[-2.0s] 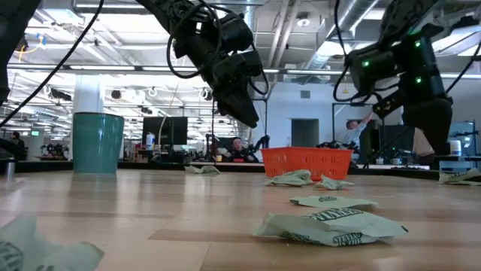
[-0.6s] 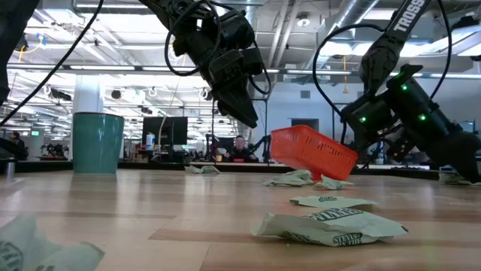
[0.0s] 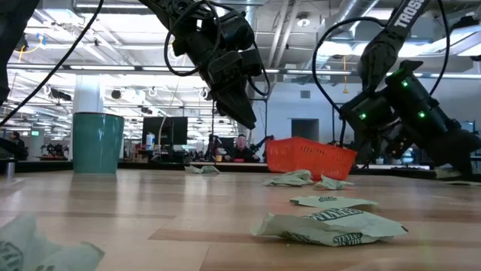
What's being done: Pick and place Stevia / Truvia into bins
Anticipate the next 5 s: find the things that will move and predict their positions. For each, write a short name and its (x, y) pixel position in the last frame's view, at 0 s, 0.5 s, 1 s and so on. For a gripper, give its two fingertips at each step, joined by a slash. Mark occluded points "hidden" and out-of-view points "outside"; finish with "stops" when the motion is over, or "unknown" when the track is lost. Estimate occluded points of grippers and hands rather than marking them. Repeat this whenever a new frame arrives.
green stevia packet: (446, 172) (414, 154) (355, 130) (313, 120) hidden hidden hidden hidden hidden hidden hidden
robot's left gripper: (255, 127)/(255, 122) (254, 127)/(255, 122) (235, 138)/(236, 134) (232, 140)/(232, 136) (232, 140)/(232, 136) (230, 140)/(231, 136) (236, 138)/(236, 134) stops
robot's right gripper: (471, 175)/(471, 175) (436, 161)/(436, 161) (348, 139)/(348, 139) (320, 130)/(320, 130) (320, 127)/(321, 127) (363, 89)/(366, 91) (419, 123)/(421, 122) (454, 155)/(452, 152) (475, 167)/(472, 164) (458, 175)/(456, 172) (454, 180)/(449, 174)

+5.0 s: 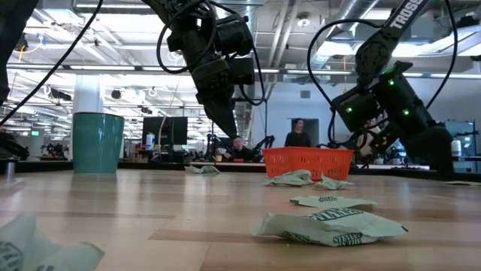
green stevia packet: (464, 183) (464, 183) (464, 183) (447, 181) (431, 179) (412, 172) (349, 135) hidden hidden hidden hidden
robot's left gripper: (236, 138)/(236, 134) (233, 139)/(232, 135) (233, 139)/(232, 135) (235, 138)/(234, 135) (235, 138)/(234, 134) (232, 139)/(231, 135) (214, 145)/(212, 141) (212, 146)/(213, 146) (190, 143)/(191, 147) (192, 148)/(190, 150) (170, 163)/(165, 160)
robot's right gripper: (454, 180)/(449, 174) (462, 183)/(460, 179) (466, 187)/(467, 184) (463, 184)/(463, 184) (415, 178)/(415, 177) (410, 176)/(410, 176) (340, 128)/(340, 129) (301, 113)/(302, 115) (299, 113)/(301, 116) (310, 117)/(314, 121) (397, 114)/(401, 116)

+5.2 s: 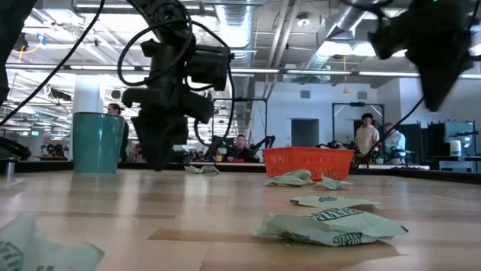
robot's left gripper: (158, 173)/(152, 170) (162, 176)/(154, 173) (169, 175)/(161, 173) (170, 175)/(162, 173) (174, 175)/(168, 172) (179, 174)/(173, 172) (189, 173)/(183, 171) (189, 173)/(184, 172) (210, 167)/(207, 169) (197, 164)/(199, 166) (199, 162)/(200, 162)
robot's right gripper: (432, 110)/(436, 112) outside outside outside outside outside (349, 115)/(349, 115) (313, 125)/(314, 125) (309, 123)/(314, 124) (303, 118)/(307, 118) (299, 113)/(303, 114)

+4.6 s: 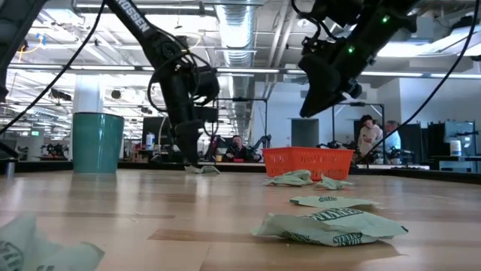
green stevia packet: (195, 169) (195, 169) (195, 169) (191, 169) (187, 169) (190, 164) (215, 136) (261, 113) (280, 123) hidden hidden
robot's left gripper: (193, 164)/(195, 165) (200, 162)/(202, 162) (197, 161)/(195, 165) (194, 166)/(189, 171) (182, 172)/(180, 173) (181, 170)/(181, 170) (206, 136)/(206, 136) (269, 115)/(269, 115) (277, 125)/(277, 125) (264, 125)/(264, 123) (211, 141)/(212, 142)
robot's right gripper: (301, 115)/(305, 116) (299, 113)/(303, 114) (295, 109)/(299, 109) (294, 109)/(299, 109) (295, 108)/(299, 109) (296, 107)/(300, 107) (296, 107)/(301, 107) (300, 98)/(305, 97) stops

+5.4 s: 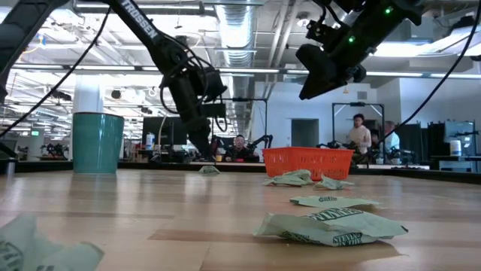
green stevia packet: (209, 170) (209, 170) (210, 170) (228, 152) (259, 122) (286, 119) (287, 125) hidden hidden hidden hidden
robot's left gripper: (211, 159)/(211, 160) (208, 168)/(208, 170) (206, 175)/(206, 178) (207, 173)/(207, 173) (258, 125)/(258, 125) (283, 124)/(283, 124) (284, 130)/(284, 130) (267, 130)/(266, 127) (235, 109)/(233, 106) (221, 118)/(218, 115) (222, 114)/(219, 110)
robot's right gripper: (301, 98)/(306, 98) (301, 98)/(306, 98) (301, 98)/(306, 98) (301, 98)/(306, 98) (313, 108)/(317, 107) (313, 108)/(318, 107) (313, 108)/(318, 107) (312, 108)/(318, 107) (313, 122)/(319, 123) (326, 135)/(332, 137) (323, 156)/(329, 157)

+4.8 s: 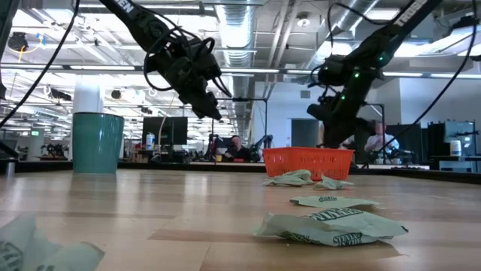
green stevia packet: hidden hidden hidden hidden hidden hidden hidden hidden (311, 128) (310, 140) hidden
robot's left gripper: (221, 117)/(218, 113) (224, 113)/(221, 108) (230, 114)/(227, 110) (232, 112)/(230, 108) (234, 113)/(231, 109) (233, 114)/(230, 110) (232, 115)/(229, 111) (234, 113)/(231, 109) (232, 117)/(229, 113) (232, 117)/(229, 113) (235, 114)/(231, 110)
robot's right gripper: (324, 148)/(329, 149) (324, 164)/(329, 164) (323, 164)/(337, 167) (320, 163)/(334, 166) (321, 163)/(335, 166) (324, 179)/(338, 181) (322, 176)/(330, 176) (322, 171)/(323, 171) (309, 130)/(309, 130) (311, 142)/(311, 142) (313, 143)/(315, 143)

